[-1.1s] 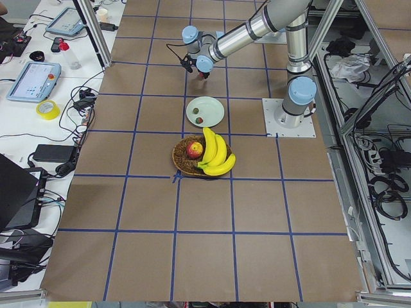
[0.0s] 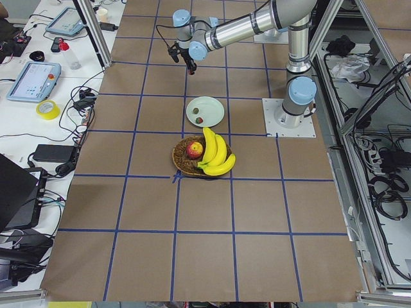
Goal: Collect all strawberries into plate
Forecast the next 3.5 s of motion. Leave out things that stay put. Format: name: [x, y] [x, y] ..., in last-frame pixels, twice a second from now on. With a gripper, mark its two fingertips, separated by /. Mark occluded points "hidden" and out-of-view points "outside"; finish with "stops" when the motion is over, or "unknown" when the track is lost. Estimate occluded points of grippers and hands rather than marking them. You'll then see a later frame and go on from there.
red strawberry: [192, 72] [196, 92] [202, 101] [209, 105] [215, 108] stops
robot's left gripper: [192, 75]/[190, 72] [197, 93]/[196, 90] [200, 108]/[199, 104] [201, 108]/[198, 100] [187, 82]/[183, 69] [186, 53]/[184, 39] [194, 49]/[193, 36] [196, 49]/[196, 37]

